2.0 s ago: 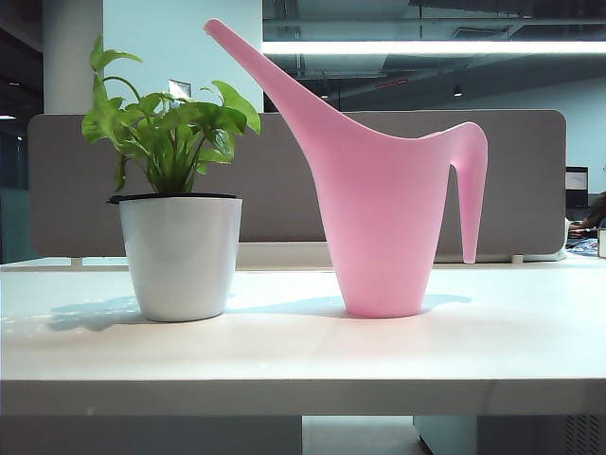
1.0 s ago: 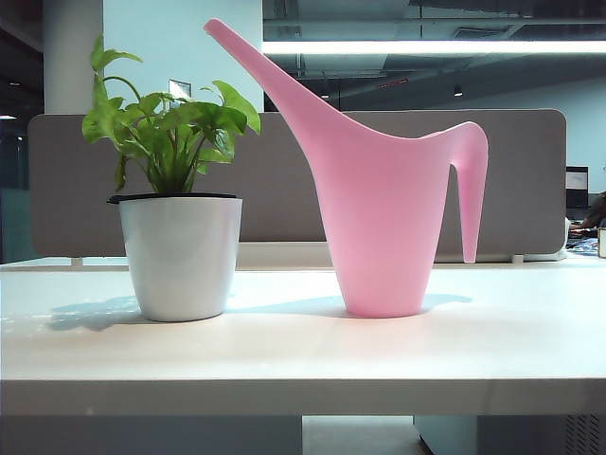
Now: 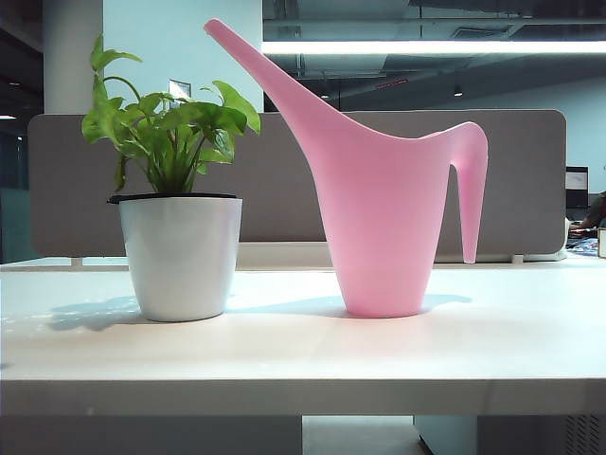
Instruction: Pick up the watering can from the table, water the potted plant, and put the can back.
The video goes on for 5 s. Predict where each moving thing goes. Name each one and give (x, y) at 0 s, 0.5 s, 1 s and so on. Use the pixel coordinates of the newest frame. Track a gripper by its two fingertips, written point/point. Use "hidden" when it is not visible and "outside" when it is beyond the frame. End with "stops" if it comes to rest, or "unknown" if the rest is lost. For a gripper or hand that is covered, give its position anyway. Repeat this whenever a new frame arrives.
robot's right gripper: outside outside outside outside outside (562, 150)/(571, 151) (524, 171)/(535, 171) (502, 163)/(530, 163) (479, 181)/(506, 182) (456, 176)/(482, 176) (444, 199)/(469, 199)

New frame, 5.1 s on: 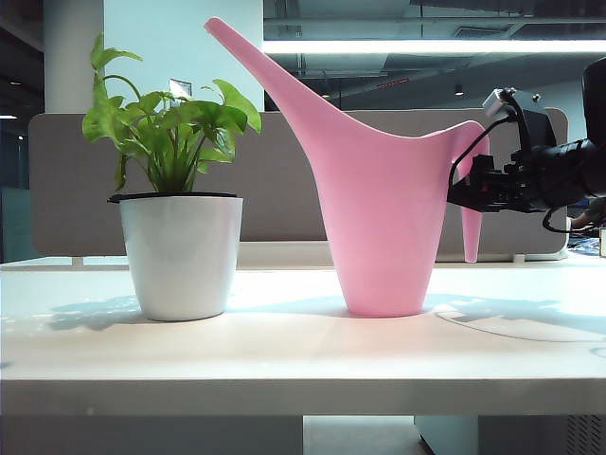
pink watering can: (375, 186) (375, 186) (377, 183) (384, 144) (390, 99) (390, 85) (405, 73) (417, 58) (421, 33) stops
robot's right gripper: (444, 198)/(469, 199) (440, 175)/(464, 176) (447, 180)/(460, 180) (464, 150)/(478, 149) (472, 85)/(488, 83) (445, 44)/(460, 38) (454, 9)/outside outside outside outside outside

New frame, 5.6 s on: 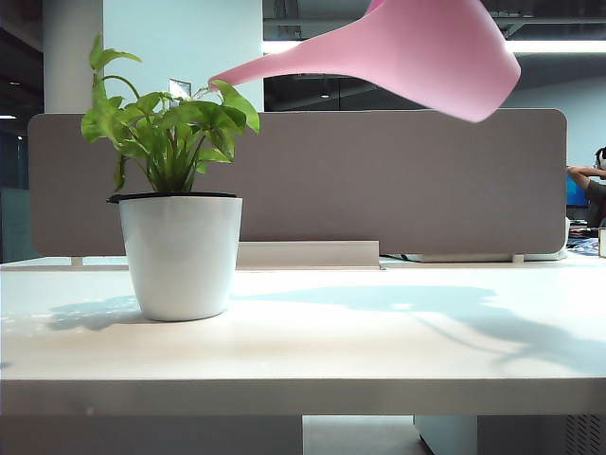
pink watering can: (417, 39) (389, 128) (362, 169) (354, 191) stops
robot's right gripper: outside (452, 95)/(470, 90) (447, 150)/(466, 149) (439, 173)/(458, 173) (428, 169)/(463, 168) (430, 169)/(468, 168) (516, 103)/(517, 103) (602, 82)/(603, 82) outside outside outside

